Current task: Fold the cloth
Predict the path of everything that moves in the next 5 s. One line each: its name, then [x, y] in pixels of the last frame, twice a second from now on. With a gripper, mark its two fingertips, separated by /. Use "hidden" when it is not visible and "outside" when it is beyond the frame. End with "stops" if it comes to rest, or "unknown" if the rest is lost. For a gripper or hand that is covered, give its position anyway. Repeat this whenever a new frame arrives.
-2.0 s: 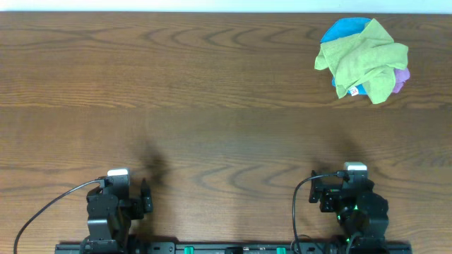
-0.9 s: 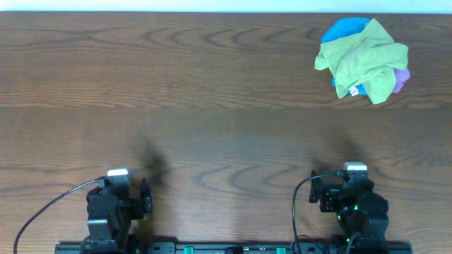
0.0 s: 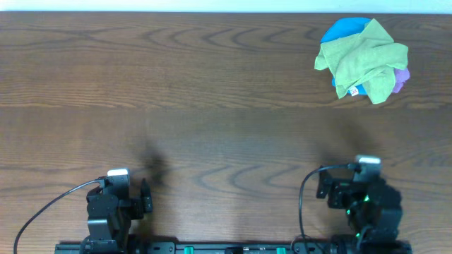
light green cloth: [369, 57] [369, 57] [369, 57] [369, 57] [368, 59] [368, 56] [354, 66] [282, 102] [211, 154] [205, 130] [215, 101]
robot's right gripper: [322, 167]/[359, 170] [344, 121]/[385, 130] [369, 67]/[408, 79] [367, 43]/[402, 54] [359, 54]/[384, 61] [376, 50]/[376, 50] [371, 50]/[371, 50] [280, 89]/[280, 89] [205, 149]/[205, 149] [218, 102]/[248, 85] [231, 114]/[258, 99]

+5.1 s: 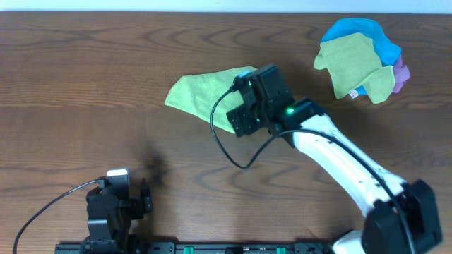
light green cloth: [217, 95] [217, 95] [217, 95] [218, 97] [221, 101] [232, 127] [225, 171] [224, 156] [223, 142] [222, 128] [222, 128]
robot's left gripper: [108, 183]/[144, 181] [108, 183]/[144, 181] [108, 183]/[144, 181] [108, 183]/[144, 181] [108, 183]/[144, 181] [108, 183]/[144, 181] [115, 182]/[150, 180] [118, 182]/[151, 179] [119, 182]/[153, 179] [123, 181]/[156, 179] [124, 181]/[157, 179]
robot's right gripper: [228, 121]/[252, 106] [219, 129]/[239, 117] [220, 129]/[237, 120] [226, 125]/[231, 123] [232, 129]/[232, 129] [236, 126]/[236, 126] [225, 155]/[225, 155] [220, 107]/[240, 96] [235, 121]/[256, 110] [241, 100]/[260, 95] [237, 103]/[251, 101]

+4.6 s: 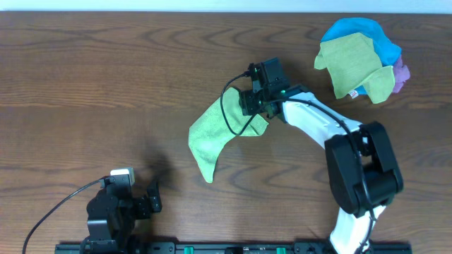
light green cloth: [222, 128] [222, 128] [223, 128] [223, 128] [224, 127] [219, 125] [197, 129] [188, 135] [181, 139] stops
robot's right gripper: [240, 102]/[258, 98] [235, 106]/[249, 103] [236, 108]/[244, 106] [234, 109]/[247, 107] [240, 109]/[240, 109] [223, 95]/[223, 95] [181, 113]/[182, 112] [166, 178]/[174, 166] [181, 153]/[194, 140] [181, 129]/[191, 121] [181, 120]/[190, 114]

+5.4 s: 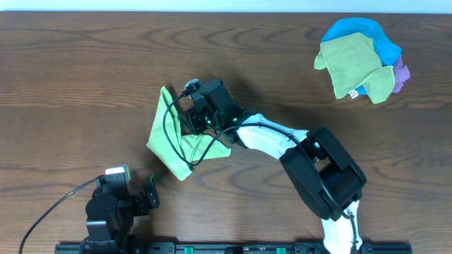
light green cloth: [181, 139] [181, 139] [181, 138] [181, 136] [194, 117] [196, 116] [190, 130] [184, 102] [182, 89] stops
robot's left gripper: [118, 178]/[152, 175] [118, 178]/[152, 175] [118, 178]/[152, 175] [118, 178]/[152, 175] [127, 173]/[158, 170] [131, 171]/[158, 164] [133, 161]/[159, 156] [135, 164]/[160, 158] [132, 167]/[157, 159] stops
robot's right gripper: [179, 118]/[187, 113] [177, 119]/[185, 114] [172, 123]/[179, 119] [174, 120]/[174, 120] [185, 99]/[185, 99] [180, 118]/[180, 118] [182, 106]/[182, 106] [187, 48]/[187, 48] [209, 57]/[234, 39] [192, 67]/[214, 52] [181, 60]/[201, 52]

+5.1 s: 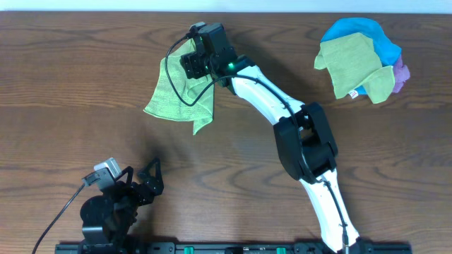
light green cloth: [182, 88] [182, 88] [183, 87] [189, 87] [203, 83] [208, 82] stops
robot's left gripper: [132, 167]/[157, 159] [132, 167]/[157, 159] [132, 167]/[157, 159] [132, 166]/[157, 158] [131, 165]/[157, 158] [129, 157]/[155, 146] [141, 113]/[170, 102] [157, 112]/[181, 100] [160, 109]/[182, 95] [158, 107]/[179, 89] [169, 101]/[171, 98]
robot's right gripper: [181, 62]/[201, 54] [185, 72]/[203, 66] [193, 74]/[193, 74] [210, 37]/[210, 37] [234, 32]/[261, 20] [240, 50]/[263, 46] [248, 70]/[267, 72] [248, 80]/[264, 84] [246, 80]/[261, 85] stops

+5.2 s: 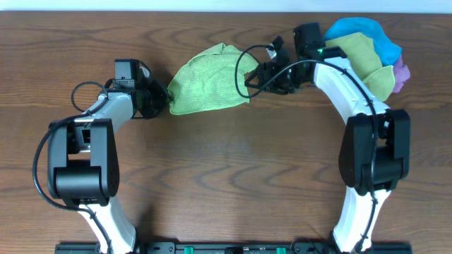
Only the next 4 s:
light green cloth: [210, 80] [211, 81] [212, 81] [211, 81] [217, 79] [223, 77] [228, 73] [229, 62] [230, 52]
robot's left gripper: [172, 98]/[172, 98] [174, 97]/[174, 97] [175, 97]/[175, 97] [172, 97]/[173, 96] [175, 95]/[175, 95] [168, 67]/[169, 67] [163, 56]/[163, 56] [163, 48]/[163, 48] [165, 29]/[165, 29]
robot's right gripper: [245, 84]/[258, 88] [244, 93]/[256, 96] [237, 93]/[251, 97] [236, 96]/[249, 100] [242, 100]/[242, 100] [262, 65]/[262, 65] [269, 56]/[269, 56] [279, 45]/[279, 45] [287, 25]/[287, 25]

